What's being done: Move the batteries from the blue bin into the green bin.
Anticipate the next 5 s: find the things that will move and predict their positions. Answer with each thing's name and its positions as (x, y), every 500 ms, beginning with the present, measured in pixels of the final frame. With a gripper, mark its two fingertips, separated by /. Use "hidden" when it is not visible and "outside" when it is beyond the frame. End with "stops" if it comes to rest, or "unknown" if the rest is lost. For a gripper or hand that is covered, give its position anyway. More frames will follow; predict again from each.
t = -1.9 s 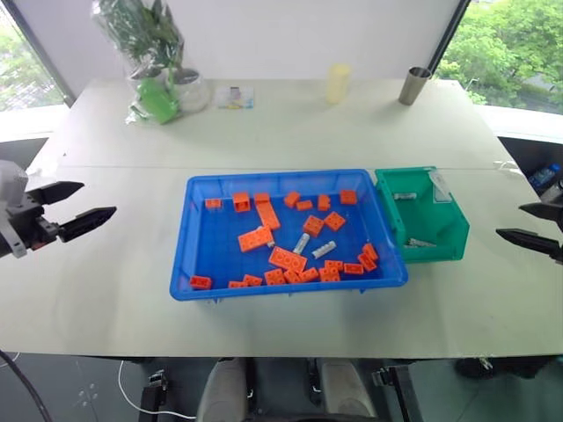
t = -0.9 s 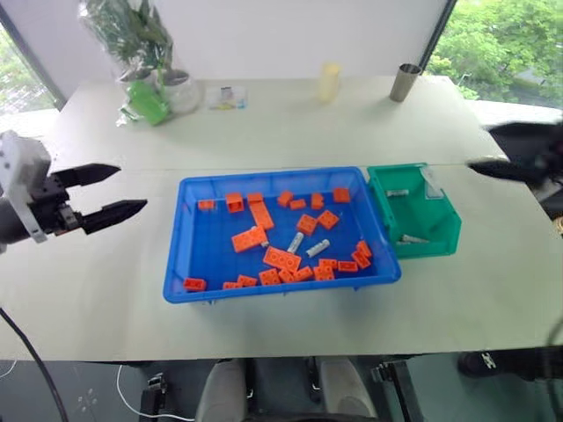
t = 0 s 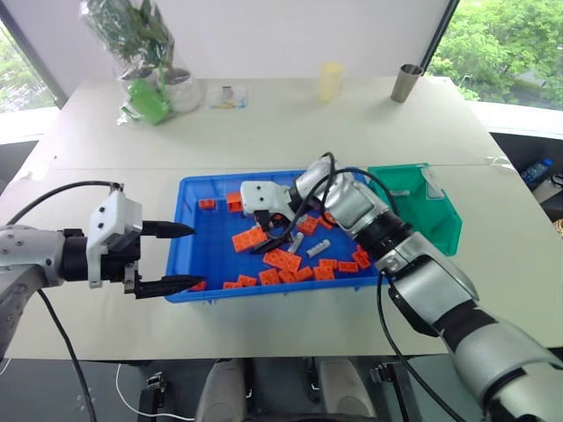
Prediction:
grey battery: hidden hidden (260, 236) (258, 236) (258, 236) (264, 235) (290, 230) (293, 229) (308, 229) stops
long orange brick: (250, 238) (232, 249) (214, 259) stops
long orange brick: (262, 215) (262, 215) (262, 215) hidden hidden (267, 211) (283, 210) stops
square orange brick: (307, 224) hidden hidden (304, 224) (306, 224) (306, 224) (305, 225) (309, 228) (323, 230) (325, 231) (329, 236)
left gripper: (196, 231)/(205, 279) (198, 224)/(208, 271) (200, 217)/(211, 264) (209, 210)/(219, 256) (210, 211)/(221, 256) (210, 211)/(220, 257) (210, 210)/(221, 256) (218, 206)/(227, 251) stops
right gripper: (258, 225)/(252, 252) (237, 233)/(231, 257) (216, 242)/(211, 261) (237, 229)/(246, 258) (242, 224)/(255, 254) (247, 227)/(260, 252) (259, 229)/(260, 240) (279, 206)/(288, 231) (278, 214)/(289, 236) (302, 203)/(322, 224) (295, 211)/(320, 234)

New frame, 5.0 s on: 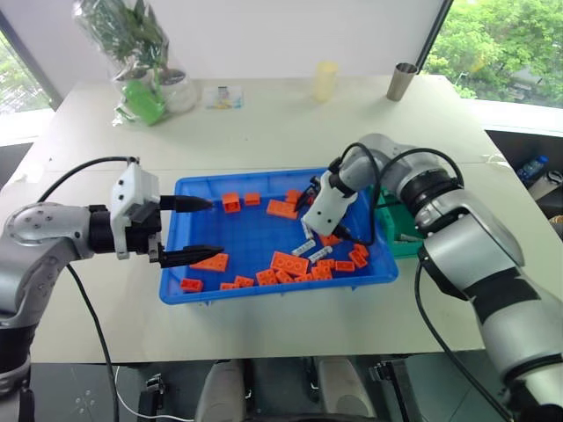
grey battery: (306, 229) (301, 229) (359, 143) (403, 222) (403, 222) hidden (407, 225) hidden hidden hidden hidden
grey battery: (304, 249) (304, 249) (315, 249) (310, 248) (310, 248) (309, 240) (308, 200) hidden hidden hidden (414, 236)
grey battery: (321, 253) (321, 253) (331, 256) (326, 254) (326, 254) (327, 254) (329, 256) (330, 256) (328, 255) (327, 255) (328, 243)
long orange brick: (282, 209) (283, 209) (295, 209) stops
square orange brick: (329, 236) hidden (340, 238) (335, 236) (335, 236) (336, 236) (338, 237) (339, 238) (337, 237) (339, 238) (346, 238)
left gripper: (214, 204)/(224, 250) (214, 204)/(225, 248) (221, 204)/(231, 247) (227, 200)/(238, 242) (229, 204)/(238, 246) (228, 205)/(238, 248) (226, 200)/(238, 244) (227, 199)/(239, 242) (231, 196)/(241, 240) (227, 198)/(239, 242) (224, 198)/(237, 242)
right gripper: (295, 211)/(320, 234) (298, 223)/(309, 232) (358, 144)/(362, 154) (431, 186)/(413, 210) (332, 195)/(333, 224) (305, 219)/(311, 244) (305, 195)/(308, 205) (339, 178)/(342, 198) (342, 194)/(349, 234) (330, 221)/(337, 251) (327, 236)/(330, 248)

